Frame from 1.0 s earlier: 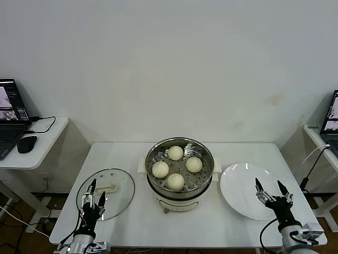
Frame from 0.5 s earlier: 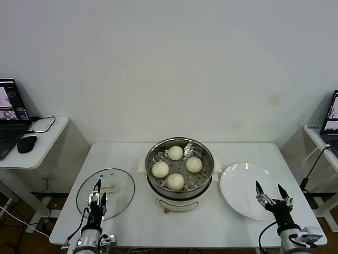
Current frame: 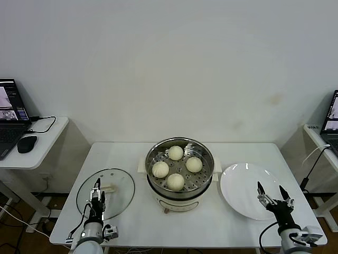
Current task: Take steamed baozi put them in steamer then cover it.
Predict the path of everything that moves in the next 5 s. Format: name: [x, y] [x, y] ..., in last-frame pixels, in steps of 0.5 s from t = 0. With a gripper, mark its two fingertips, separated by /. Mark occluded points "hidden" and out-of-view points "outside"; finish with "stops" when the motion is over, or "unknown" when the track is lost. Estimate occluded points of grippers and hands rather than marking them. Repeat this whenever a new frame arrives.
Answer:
glass lid with cream handle: [106, 194] [106, 194] [106, 194] [104, 195] [101, 196] [93, 193] [83, 183] [106, 175] [129, 166] [151, 159] [165, 160]
robot's left gripper: [101, 179]/[105, 192] [98, 175]/[102, 187] [96, 171]/[101, 183] [99, 173]/[102, 181] [98, 179]/[98, 180] [90, 176]/[90, 177] [78, 166]/[79, 167] [90, 150]/[91, 151] [118, 143]/[118, 145] [148, 138]/[148, 140] [171, 140]/[171, 141]
robot's right gripper: [282, 189]/[262, 184] [285, 190]/[264, 185] [285, 191]/[265, 186] [287, 191]/[266, 186] [287, 191]/[266, 186] [285, 189]/[264, 184] [285, 188]/[264, 183] [282, 189]/[260, 185] [279, 190]/[257, 186] [273, 191]/[252, 187] [274, 193]/[252, 189]

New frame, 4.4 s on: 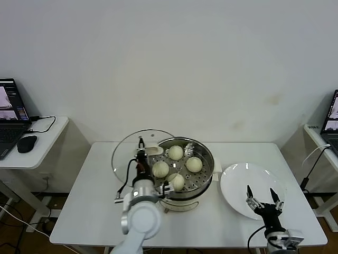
glass lid with cream handle: [148, 159] [162, 160] [176, 161] [181, 162] stops
robot's left gripper: [142, 139]/[143, 141] [167, 140]/[167, 141] [180, 140]/[180, 141] [179, 141]/[179, 143] [176, 144]/[176, 145] [178, 144]/[178, 146] [178, 144]/[179, 146] [179, 145]/[179, 147] [180, 145]/[180, 149] [181, 142]/[182, 155] [173, 143]/[177, 159]

